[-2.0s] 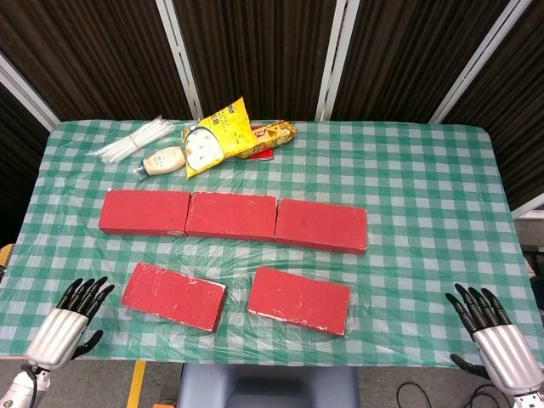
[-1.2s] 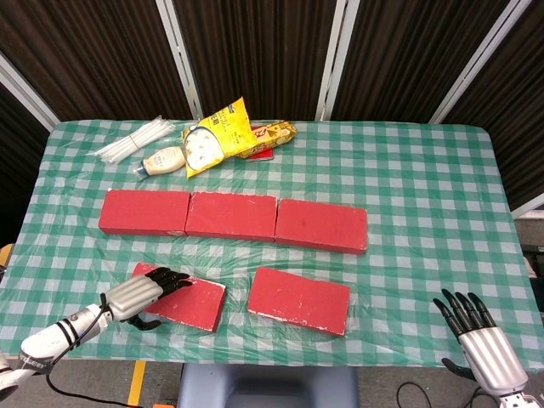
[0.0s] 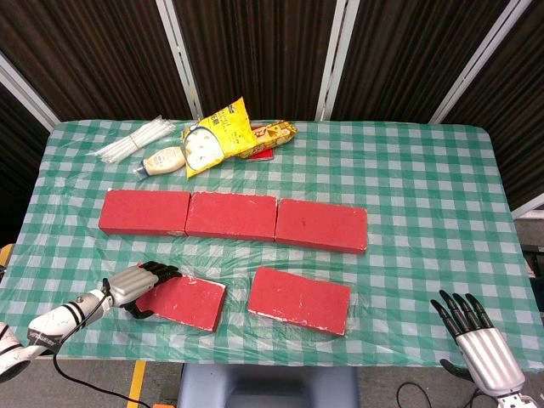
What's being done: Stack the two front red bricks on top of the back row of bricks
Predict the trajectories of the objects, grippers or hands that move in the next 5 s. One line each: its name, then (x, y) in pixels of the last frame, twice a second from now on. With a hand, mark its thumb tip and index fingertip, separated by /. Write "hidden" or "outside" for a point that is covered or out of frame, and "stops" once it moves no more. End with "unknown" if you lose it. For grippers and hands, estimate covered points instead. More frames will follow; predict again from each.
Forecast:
red brick with white scuffs: (174, 297) (175, 299) (175, 303) (175, 307) (176, 308) (177, 307) (177, 302) (178, 284) (187, 248) (199, 216) (206, 209)
left robot hand: (152, 313)/(181, 275) (149, 315)/(178, 276) (146, 321)/(178, 281) (145, 325)/(177, 284) (146, 328)/(179, 286) (147, 326)/(180, 285) (149, 323)/(180, 280) (151, 308)/(179, 263) (160, 273)/(185, 228) (175, 241)/(198, 197) (184, 230)/(207, 188)
right robot hand: (440, 361)/(431, 301) (440, 361)/(431, 300) (439, 360)/(430, 300) (439, 359)/(429, 299) (438, 359)/(428, 299) (436, 360)/(426, 300) (436, 360)/(426, 301) (437, 359)/(426, 299) (438, 353)/(430, 293) (441, 344)/(438, 284) (443, 340)/(441, 280)

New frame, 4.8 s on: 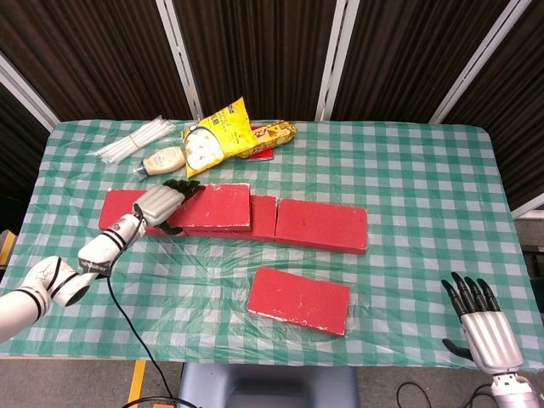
red brick with white scuffs: (204, 207) (208, 212) (204, 210) (200, 208) (198, 210) (197, 210) (196, 210) stops
left robot hand: (182, 229)/(205, 187) (186, 231)/(211, 190) (182, 230)/(207, 189) (178, 229)/(203, 189) (176, 229)/(201, 190) (175, 230)/(199, 191) (174, 229)/(198, 190) (172, 229)/(195, 190) (171, 228)/(194, 189) (173, 232)/(196, 191) (144, 256)/(164, 212)
right robot hand: (443, 340)/(442, 280) (442, 339)/(439, 280) (442, 339)/(439, 280) (441, 339)/(439, 280) (441, 339)/(439, 280) (441, 338)/(440, 280) (442, 338)/(440, 280) (443, 337)/(442, 280) (443, 337)/(442, 280) (442, 337)/(441, 280) (412, 336)/(408, 277)

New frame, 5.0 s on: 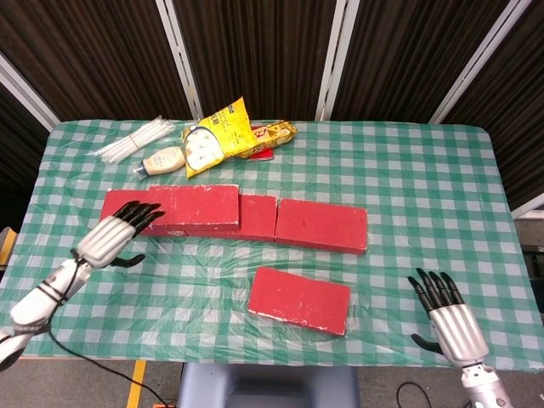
red brick with chipped edge: (299, 301) (299, 301) (299, 301) (299, 300) (296, 287) (290, 233) (296, 199) (294, 201) (290, 207) (288, 207) (286, 209)
left robot hand: (144, 256)/(164, 212) (116, 277)/(130, 233) (94, 294)/(102, 249) (93, 293)/(100, 248) (93, 293)/(99, 249) (94, 292)/(101, 248) (92, 286)/(99, 243) stops
right robot hand: (412, 336)/(408, 277) (366, 335)/(361, 277) (326, 334)/(319, 276) (312, 330)/(307, 275) (310, 317)/(305, 264) (308, 265)/(303, 209) (316, 225)/(305, 174) (312, 226)/(300, 177) (306, 230)/(296, 183) (303, 230)/(294, 183) (301, 232)/(291, 185)

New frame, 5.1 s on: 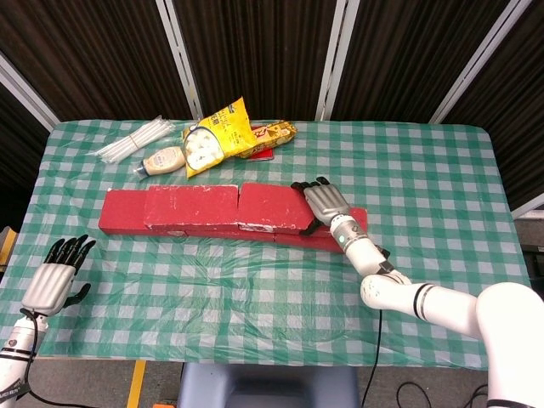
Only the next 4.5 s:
right robot hand: (300, 233)/(291, 185) (298, 235)/(289, 188) (298, 235)/(289, 188) (298, 238)/(290, 188) (297, 240)/(289, 189) (327, 230)/(320, 175) (356, 236)/(351, 195) (346, 244)/(338, 203) (338, 248)/(328, 207) (355, 254)/(350, 202)

